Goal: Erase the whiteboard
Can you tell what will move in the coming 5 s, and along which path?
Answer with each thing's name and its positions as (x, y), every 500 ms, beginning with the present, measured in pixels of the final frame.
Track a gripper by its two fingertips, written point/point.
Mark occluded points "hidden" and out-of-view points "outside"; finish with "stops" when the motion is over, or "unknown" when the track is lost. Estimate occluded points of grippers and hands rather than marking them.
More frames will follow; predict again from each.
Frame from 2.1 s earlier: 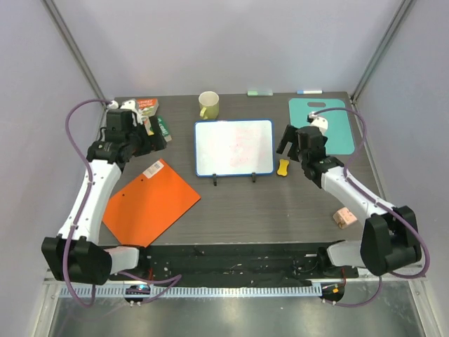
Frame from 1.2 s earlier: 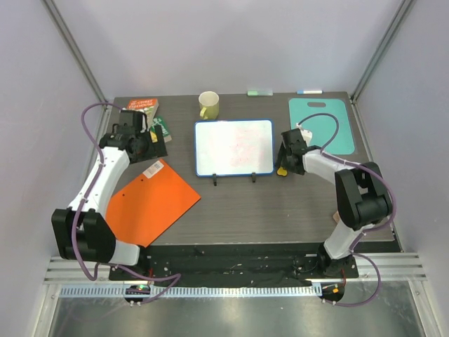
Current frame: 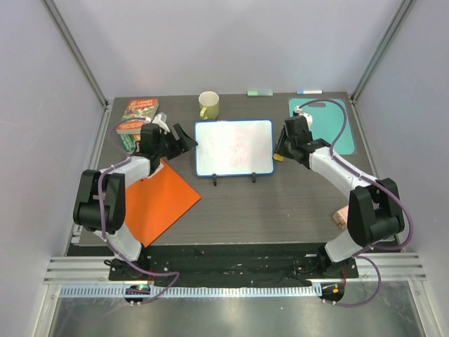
yellow bone-shaped eraser: (280, 153) (258, 149) (246, 151) (248, 153) (249, 163) (251, 199) (251, 202) (252, 201) (250, 184) (241, 149) (229, 146)
robot's left gripper: (183, 149)/(196, 142) (198, 143)/(202, 140) (204, 138)/(204, 138) (204, 139)/(204, 139) (203, 140)/(203, 140) (203, 141)/(203, 141) (203, 142)/(203, 141) (203, 142)/(203, 141) (203, 142)/(203, 142) (202, 145)/(202, 145) (202, 145)/(202, 145)
robot's right gripper: (277, 149)/(283, 151) (253, 146)/(259, 147) (244, 147)/(250, 147) (246, 148)/(253, 148) (244, 156)/(247, 156) (246, 198)/(253, 197) (246, 200)/(254, 198) (248, 201)/(255, 200) (246, 186)/(251, 185) (239, 144)/(244, 143) (220, 142)/(225, 141)

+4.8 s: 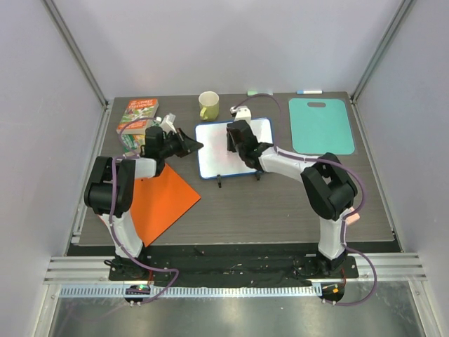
yellow bone-shaped eraser: (232, 144) (222, 150) (242, 147) (219, 162) (249, 153) (229, 160) (251, 157) (222, 162) (212, 153) (212, 141) (237, 142)
robot's left gripper: (202, 146)/(202, 145) (202, 145)/(203, 145) (202, 145)/(203, 145) (202, 145)/(203, 145) (202, 145)/(203, 145) (202, 145)/(203, 145) (202, 145)/(203, 145) (202, 145)/(203, 145) (200, 145)/(201, 145) (199, 147)/(199, 147) (204, 152)/(211, 151)
robot's right gripper: (229, 140)/(234, 139) (222, 144)/(227, 144) (237, 144)/(242, 144) (220, 156)/(225, 155) (251, 149)/(256, 150) (228, 158)/(233, 159) (261, 155)/(266, 157) (233, 159)/(238, 160) (216, 147)/(222, 147) (218, 141)/(223, 141) (246, 140)/(251, 141)

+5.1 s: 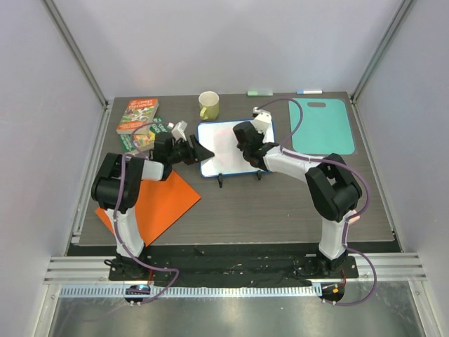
yellow bone-shaped eraser: (243, 142) (246, 144) (243, 139) (224, 139) (217, 136) (226, 133) (219, 132) (214, 133) (222, 136) (238, 129) (222, 129)
robot's right gripper: (245, 140)/(250, 142) (247, 141)/(252, 143) (245, 138)/(250, 138) (224, 138)/(230, 137) (217, 135)/(222, 135) (228, 130)/(233, 130) (217, 130)/(222, 131) (208, 132)/(213, 132) (221, 132)/(227, 132) (240, 126)/(245, 127) (215, 126)/(220, 127)

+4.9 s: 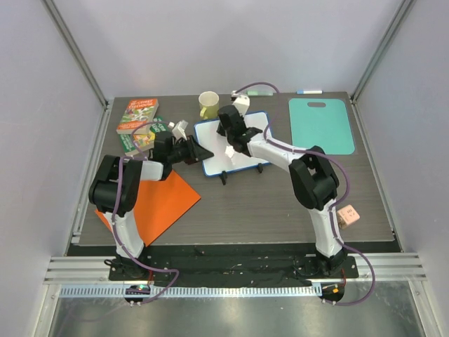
yellow bone-shaped eraser: (224, 128) (215, 132) (247, 127) (250, 132) (245, 141) (269, 133) (270, 156) (266, 141) (250, 138) (259, 141) (278, 146)
robot's right gripper: (221, 125)/(226, 126) (215, 126)/(220, 127) (257, 122)/(261, 125) (247, 129)/(251, 132) (245, 136)/(249, 139) (269, 130)/(273, 133) (271, 156)/(275, 159) (271, 135)/(275, 137) (244, 135)/(249, 136) (269, 136)/(274, 139) (278, 143)/(282, 146)

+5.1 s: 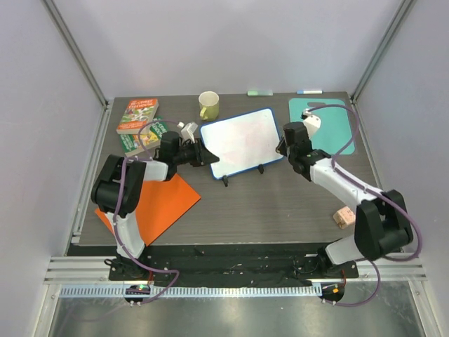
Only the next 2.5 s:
blue-framed whiteboard: (242, 143) (238, 145) (235, 146) stops
yellow bone-shaped eraser: (283, 147) (292, 176) (291, 191) stops
robot's left gripper: (216, 159)/(218, 159) (212, 161)/(214, 162) (209, 164)/(211, 164) (201, 167)/(209, 167) (179, 169)/(198, 167) (159, 171)/(181, 164)
robot's right gripper: (282, 142)/(287, 145) (293, 181)/(298, 183) (289, 189)/(294, 191) (280, 188)/(292, 193) (279, 184)/(297, 191) (280, 169)/(302, 175)

